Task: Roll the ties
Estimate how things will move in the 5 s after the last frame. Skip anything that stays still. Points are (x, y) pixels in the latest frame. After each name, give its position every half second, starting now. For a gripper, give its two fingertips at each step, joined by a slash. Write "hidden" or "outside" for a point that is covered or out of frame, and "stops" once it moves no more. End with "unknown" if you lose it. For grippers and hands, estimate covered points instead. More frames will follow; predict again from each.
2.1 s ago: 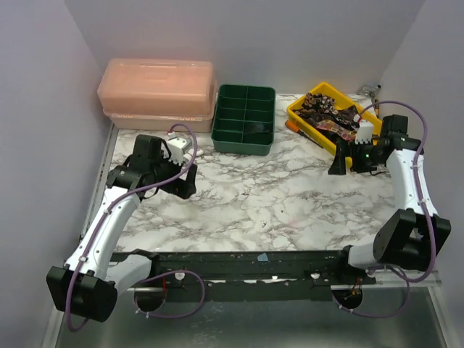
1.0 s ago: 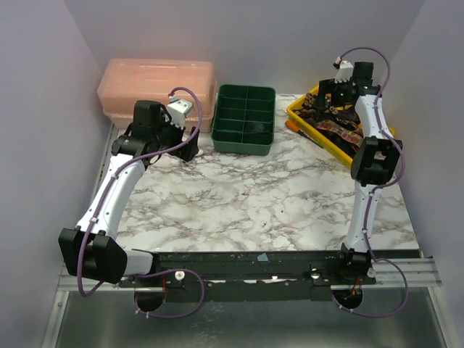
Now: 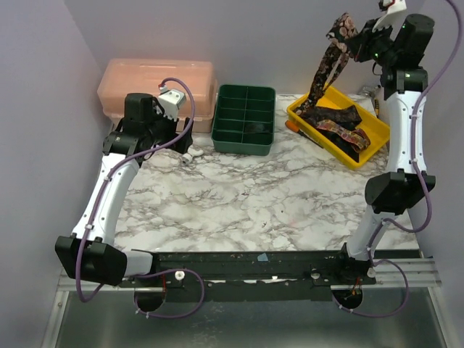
black floral tie: (330, 64) (328, 54) (300, 92) (265, 150) (260, 172) (259, 172) (257, 171) (251, 172) (246, 173) (242, 173) (236, 173)
robot's left gripper: (168, 130)/(192, 141) (168, 127)/(192, 138) (170, 123)/(194, 133) (170, 134)/(194, 146) (192, 177)/(204, 198) (199, 192)/(205, 213) (201, 192)/(203, 197) (187, 191)/(187, 191) (179, 192)/(179, 192) (181, 190)/(181, 190) (180, 187)/(180, 187)
robot's right gripper: (347, 41)/(347, 41) (344, 30)/(344, 30) (297, 53)/(297, 53) (315, 124)/(338, 130) (310, 166)/(326, 159) (290, 187)/(301, 175) (292, 181)/(300, 171) (293, 177)/(293, 177) (285, 176)/(297, 165) (265, 179)/(277, 166) (273, 175)/(273, 175)

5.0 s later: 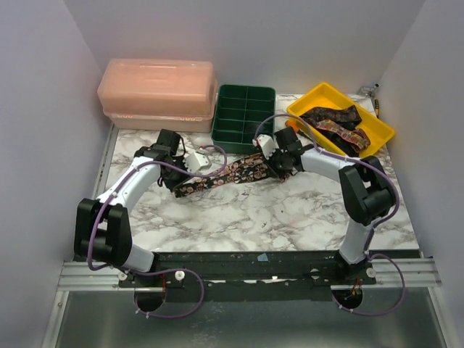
black floral tie: (236, 173) (255, 187) (264, 192) stops
robot's left gripper: (180, 187)/(180, 187) (171, 184)/(171, 184) (167, 195)/(167, 195) (167, 192)/(167, 192) (168, 191)/(168, 191) (166, 190)/(166, 190) (163, 190)/(163, 190) (162, 190)/(162, 190) (161, 190)/(161, 190) (157, 176)/(165, 188) (174, 184)/(178, 197)
robot's right gripper: (273, 175)/(273, 175) (309, 167)/(311, 166) (335, 188)/(347, 186) (303, 174)/(316, 165) (282, 176)/(292, 165) (310, 166)/(310, 166) (352, 191)/(358, 186) (330, 177)/(340, 168) (326, 181)/(327, 181) (334, 193)/(335, 192) (327, 202)/(329, 200)

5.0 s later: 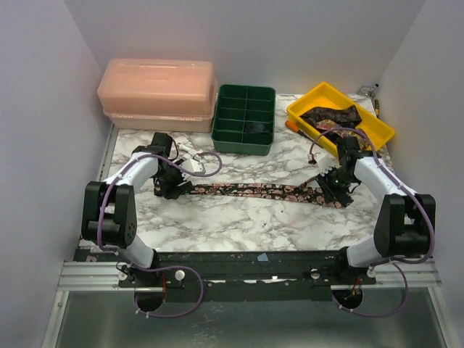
black floral tie: (260, 191) (252, 191) (246, 191) (249, 191) (257, 192) (268, 194) (268, 194) (270, 193) (277, 193) (283, 192) (283, 192)
robot's left gripper: (174, 184)/(178, 197) (164, 188)/(164, 188) (154, 189)/(154, 189) (154, 188)/(154, 188) (157, 188)/(157, 188) (162, 186)/(166, 195) (172, 178)/(177, 190) (176, 192)/(177, 193) (176, 192)/(177, 194) (175, 161)/(186, 180) (172, 161)/(185, 164)
robot's right gripper: (327, 202)/(329, 200) (334, 213)/(335, 211) (329, 202)/(332, 200) (318, 195)/(320, 194) (344, 194)/(345, 193) (344, 195)/(352, 191) (335, 189)/(341, 187) (343, 202)/(346, 201) (352, 196)/(355, 195) (354, 194)/(362, 191) (336, 149)/(354, 137)

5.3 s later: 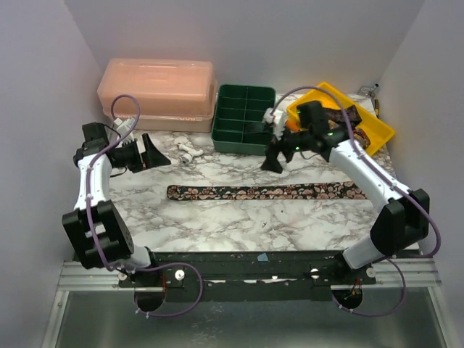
robot's left gripper: (156, 165)/(170, 161) (149, 164)/(167, 165) (156, 177)/(172, 172) (167, 183)/(177, 175) (180, 182)/(184, 176) (182, 192)/(187, 185) (147, 162)/(159, 155) (112, 143)/(133, 135) (116, 154)/(137, 146) (115, 157)/(137, 149) (116, 162)/(138, 155)
robot's right gripper: (262, 166)/(271, 147) (206, 193)/(210, 173) (203, 200)/(206, 181) (205, 194)/(205, 189) (209, 200)/(210, 184) (216, 205)/(218, 190) (177, 194)/(184, 174) (152, 181)/(163, 178) (154, 181)/(164, 188) (158, 185)/(168, 196) (158, 183)/(169, 194)

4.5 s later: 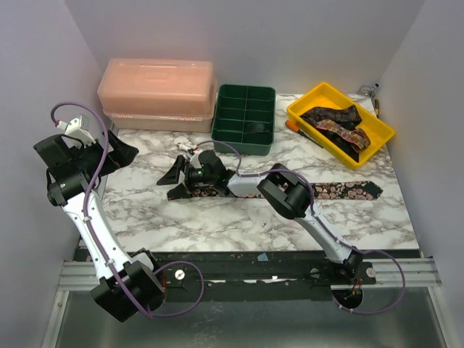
black floral tie: (283, 192) (283, 192) (283, 192) (283, 192) (283, 192) (284, 196) (291, 191) (296, 189) stops
robot's left gripper: (115, 157)/(137, 148) (116, 162)/(138, 155) (135, 162)/(155, 170) (208, 181)/(208, 204) (212, 187)/(210, 203) (215, 193)/(214, 197) (221, 191)/(220, 196) (219, 173)/(221, 190) (171, 169)/(185, 170) (159, 176)/(170, 169) (153, 173)/(164, 165)
robot's right gripper: (158, 185)/(168, 196) (158, 183)/(168, 195) (212, 152)/(223, 152) (290, 197)/(299, 179) (289, 202)/(292, 183) (293, 203)/(294, 191) (301, 195)/(302, 185) (308, 196)/(309, 179) (280, 160)/(291, 141) (209, 197)/(212, 178) (195, 198)/(197, 180)

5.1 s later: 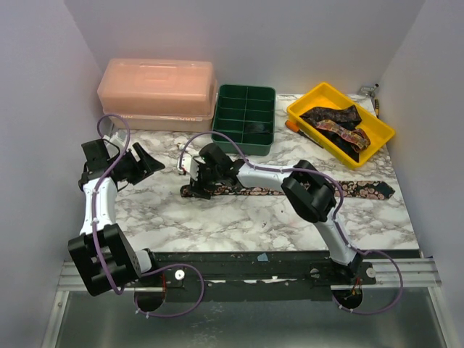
robot's left gripper: (153, 172)/(164, 164) (155, 174)/(164, 165) (172, 180)/(181, 167) (190, 179)/(197, 166) (194, 185)/(202, 171) (199, 188)/(206, 173) (198, 185)/(207, 173) (176, 167)/(192, 168) (176, 173)/(179, 195) (186, 177)/(185, 194) (187, 177)/(186, 193)
robot's right gripper: (194, 196)/(196, 180) (194, 190)/(194, 183) (196, 196)/(202, 175) (219, 175)/(230, 155) (226, 179)/(237, 160) (228, 180)/(239, 161) (233, 179)/(245, 161) (228, 169)/(242, 162) (222, 172)/(224, 173) (206, 187)/(206, 187) (201, 184)/(201, 184)

